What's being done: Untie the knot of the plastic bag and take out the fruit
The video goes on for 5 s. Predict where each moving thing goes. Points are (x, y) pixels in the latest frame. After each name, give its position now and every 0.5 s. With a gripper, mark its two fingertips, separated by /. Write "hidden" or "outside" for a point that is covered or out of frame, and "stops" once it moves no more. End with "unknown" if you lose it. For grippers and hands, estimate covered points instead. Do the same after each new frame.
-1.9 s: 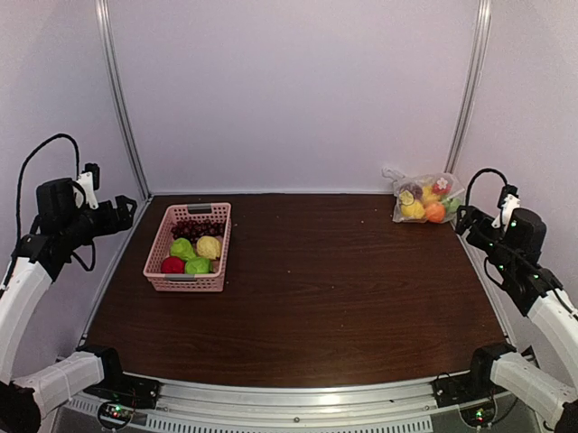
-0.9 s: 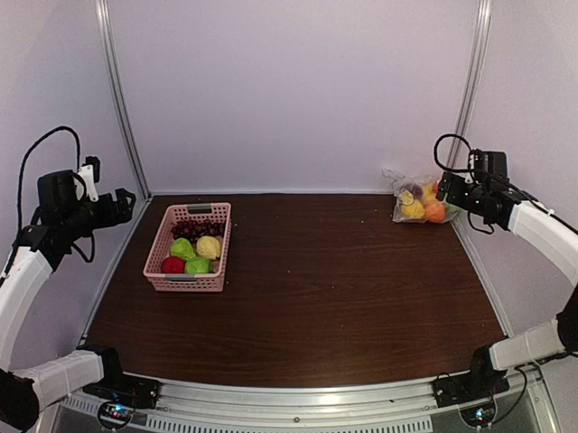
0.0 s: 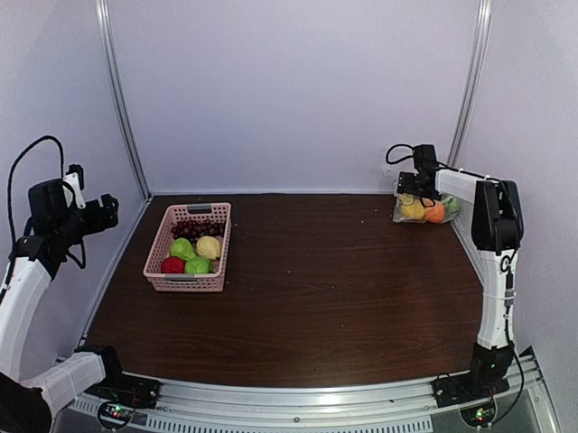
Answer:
clear plastic bag of fruit: (425, 198) (425, 199) (418, 197) (387, 218) (339, 256) (291, 293) (297, 290) (300, 288) (302, 286) (304, 283) (300, 282)
robot's left gripper: (86, 211)/(117, 202) (86, 210)/(117, 202) (82, 208)/(113, 200) (100, 207)/(128, 201) (123, 207)/(146, 203) (142, 206)/(163, 207) (198, 236)/(215, 245) (239, 274)/(258, 283) (250, 274)/(267, 281) (258, 271)/(269, 275) (282, 231)/(282, 231)
robot's right gripper: (406, 186)/(432, 191) (405, 191)/(422, 193) (411, 190)/(411, 190) (411, 162)/(411, 162) (349, 183)/(349, 183) (318, 263)/(318, 263) (326, 268)/(326, 268) (333, 253)/(352, 255) (344, 239)/(364, 241) (354, 233)/(374, 235) (369, 218)/(392, 221)

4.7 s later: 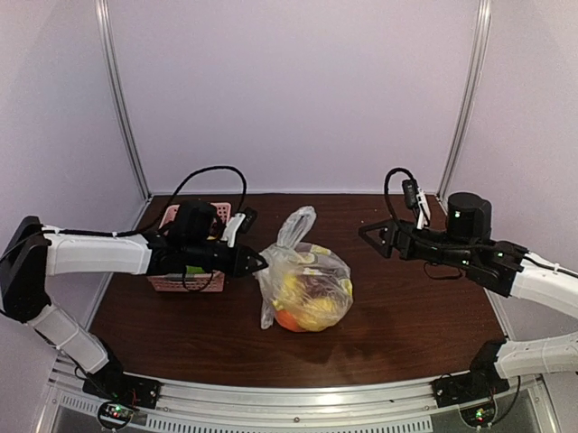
clear plastic bag of fruit: (304, 281) (296, 283) (287, 286) (287, 290) (287, 290) (288, 290) (289, 290) (290, 288) (295, 285) (303, 290) (303, 290)
robot's left gripper: (267, 264)/(267, 264) (283, 237)/(283, 237) (273, 259)/(273, 259) (263, 260)/(284, 260) (232, 255)/(261, 254) (234, 260)/(261, 264) (240, 268)/(268, 274) (252, 269)/(259, 271) (259, 273)/(259, 273) (253, 282)/(266, 284) (254, 258)/(279, 264)
robot's right gripper: (360, 230)/(380, 233) (372, 221)/(397, 223) (370, 229)/(396, 230) (368, 233)/(393, 234) (347, 261)/(372, 254) (305, 308)/(333, 294) (295, 293)/(326, 281) (298, 295)/(313, 290) (319, 279)/(319, 279) (326, 269)/(342, 265) (306, 265)/(334, 256)

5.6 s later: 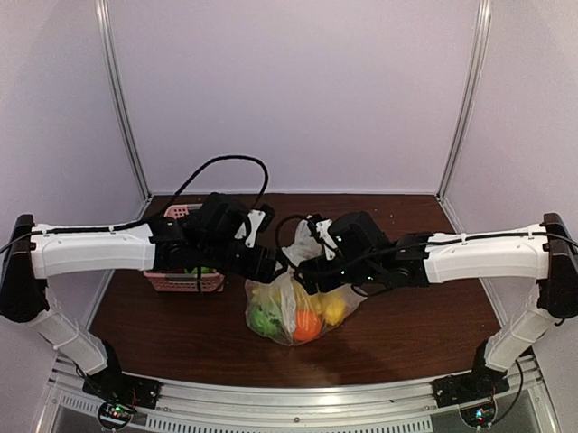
robot's left gripper: (263, 260)/(286, 268) (269, 267)/(282, 271) (276, 269)/(276, 269) (271, 269)/(271, 269) (272, 273)/(272, 273) (273, 272)/(273, 272) (274, 273)/(274, 273) (269, 265)/(283, 268) (277, 261)/(293, 265) (285, 262)/(286, 262) (286, 261)/(287, 261)
robot's right gripper: (295, 275)/(323, 265) (302, 272)/(316, 267) (312, 268)/(312, 268) (324, 266)/(324, 266) (321, 261)/(339, 257) (309, 242)/(336, 233) (294, 256)/(315, 243) (305, 257)/(307, 256) (308, 253)/(308, 253) (309, 253)/(309, 253) (316, 249)/(316, 249)

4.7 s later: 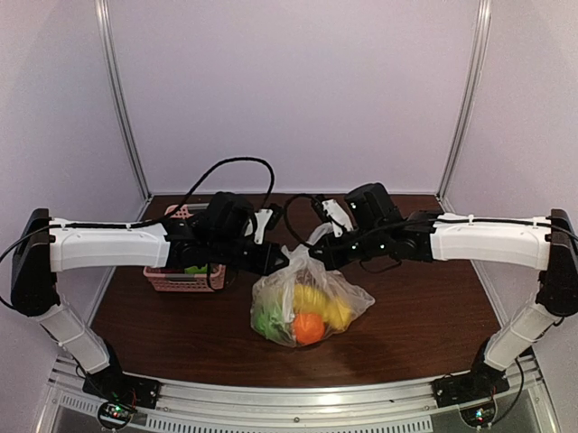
robot's left gripper: (286, 262)/(286, 262) (285, 259)/(285, 259) (279, 267)/(280, 267) (280, 266)/(280, 266) (281, 266)/(281, 266) (281, 266)/(281, 266) (280, 265)/(280, 265) (275, 262)/(275, 262) (267, 265)/(272, 266) (267, 231)/(280, 235) (289, 245)/(302, 251)
robot's right gripper: (312, 252)/(312, 252) (323, 245)/(323, 245) (327, 255)/(327, 255) (322, 237)/(338, 232) (303, 252)/(320, 242) (301, 261)/(314, 251) (314, 254)/(314, 254) (326, 249)/(327, 249) stops

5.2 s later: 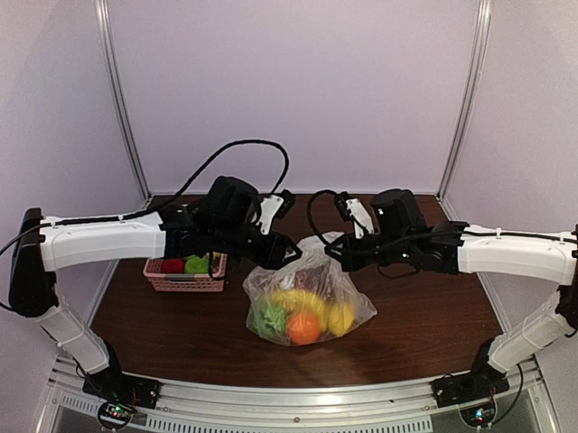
robot's left gripper: (288, 249)/(301, 255) (285, 258)/(301, 267) (282, 260)/(293, 266) (287, 263)/(288, 263) (278, 262)/(278, 262) (275, 262)/(275, 262) (277, 261)/(277, 261) (277, 261)/(277, 261) (277, 259)/(277, 259) (261, 245)/(261, 245) (246, 257)/(251, 258)
robot's right gripper: (328, 250)/(328, 250) (327, 250)/(327, 250) (327, 251)/(327, 251) (327, 250)/(327, 250) (336, 256)/(336, 256) (328, 236)/(341, 233) (308, 240)/(324, 234) (309, 242)/(314, 240) (318, 237)/(318, 237) (339, 227)/(339, 227) (343, 242)/(343, 242)

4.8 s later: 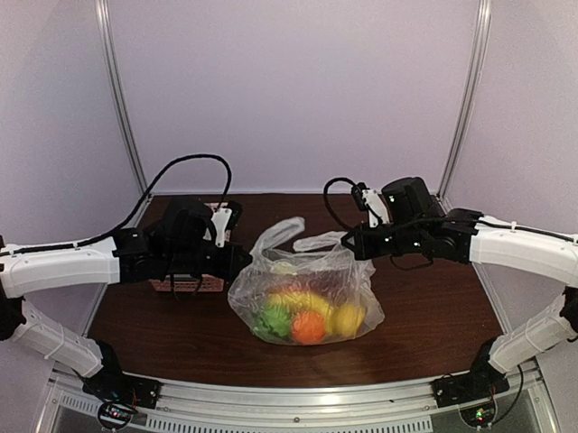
clear plastic bag of fruit: (306, 290) (307, 284) (307, 284) (312, 271) (325, 238) (327, 255) stops
robot's left gripper: (250, 258)/(250, 258) (255, 223)/(279, 229) (270, 214)/(299, 221) (282, 210)/(285, 210) (246, 159)/(248, 159) (251, 216)/(252, 216) (249, 212)/(251, 212) (247, 204)/(258, 207) (263, 190)/(278, 194) (274, 188)/(287, 191) (276, 179)/(276, 179)
robot's right gripper: (344, 241)/(344, 241) (337, 240)/(338, 240) (337, 239)/(337, 239) (344, 231)/(344, 231) (376, 194)/(377, 194) (370, 218)/(394, 216) (342, 198)/(373, 190) (322, 208)/(346, 199) (326, 204)/(333, 200) (319, 209)/(336, 202) (339, 197)/(339, 197)

